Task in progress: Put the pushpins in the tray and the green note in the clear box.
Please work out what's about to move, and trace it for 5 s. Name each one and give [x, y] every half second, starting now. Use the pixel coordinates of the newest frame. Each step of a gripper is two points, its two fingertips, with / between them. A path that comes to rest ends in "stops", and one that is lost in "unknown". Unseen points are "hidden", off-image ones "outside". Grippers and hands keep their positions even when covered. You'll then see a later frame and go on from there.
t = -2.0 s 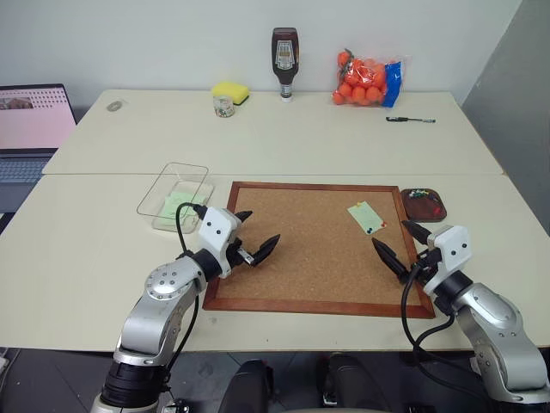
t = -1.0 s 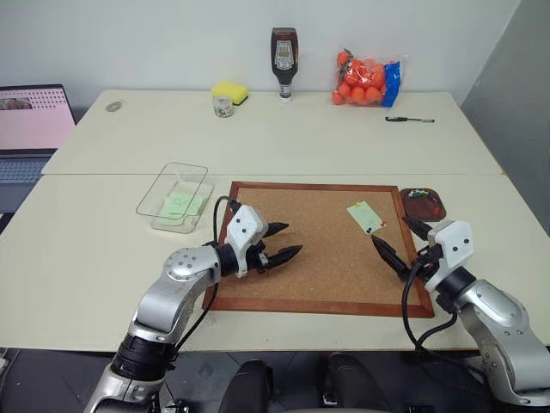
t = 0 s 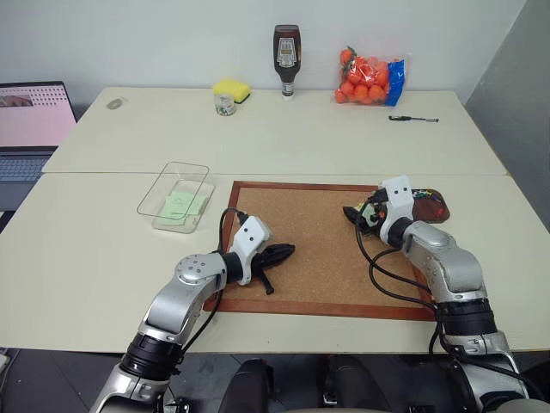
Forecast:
yellow pushpin: [359, 204] hidden hidden hidden hidden hidden hidden [423, 193] stops
right gripper: [371, 197]/[343, 206] [366, 200]/[349, 206] [358, 203]/[355, 205] [375, 197]/[371, 198] [391, 190]/[388, 192] [416, 190]/[412, 192] [422, 194]/[418, 197] [426, 194]/[414, 197] [413, 200]/[399, 205] [397, 206]/[387, 210] [381, 211]/[375, 214]

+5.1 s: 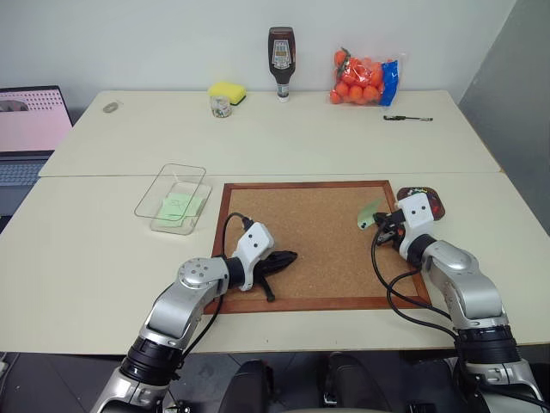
left gripper: [297, 253]/[297, 256] [297, 253]/[297, 256] [298, 254]/[298, 257] [300, 255]/[300, 257] [300, 255]/[300, 257] [300, 255]/[300, 257] [301, 255]/[301, 257] [301, 255]/[301, 257] [301, 254]/[301, 257] [301, 252]/[301, 256] [301, 228]/[302, 231]
right gripper: [377, 213]/[373, 215] [379, 210]/[376, 212] [393, 200]/[390, 202] [426, 197]/[422, 200] [425, 198]/[415, 204] [400, 204]/[386, 211] [368, 221]/[355, 231] [367, 221]/[356, 229] [365, 221]/[362, 223] [367, 215]/[364, 218] [366, 210]/[363, 213]

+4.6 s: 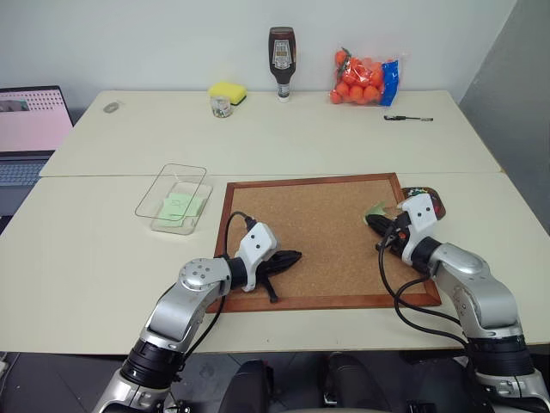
green note: [375, 213] [375, 207] [373, 205] [366, 206] [363, 205] [360, 204] [354, 202] [341, 194] [324, 185] [308, 177] [287, 164]
left gripper: [302, 252]/[302, 255] [301, 221]/[302, 225] [307, 197]/[314, 208] [336, 189]/[345, 216] [348, 190]/[355, 216] [352, 196]/[356, 210] [347, 200]/[348, 203] [334, 193]/[336, 197] [317, 183]/[320, 186] [301, 174]/[304, 176] [279, 161]/[282, 164]
right gripper: [368, 214]/[365, 217] [365, 209]/[363, 211] [361, 208]/[358, 212] [353, 211]/[350, 215] [350, 211]/[347, 214] [347, 210]/[345, 213] [345, 206]/[342, 210] [354, 198]/[351, 202] [393, 197]/[390, 200] [415, 196]/[411, 199] [399, 187]/[389, 193]

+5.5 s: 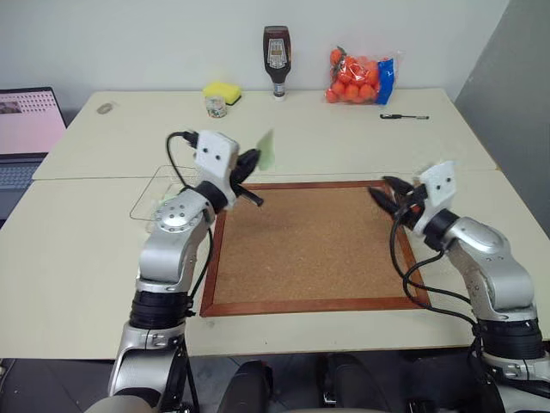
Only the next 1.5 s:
green note: [265, 151] [183, 158] [172, 191] hidden
left gripper: [257, 149]/[260, 151] [175, 157]/[180, 157] [154, 173]/[175, 172] [166, 158]/[208, 158]
right gripper: [382, 177]/[368, 188] [301, 185]/[293, 203] [283, 184]/[277, 204] [292, 173]/[285, 192]

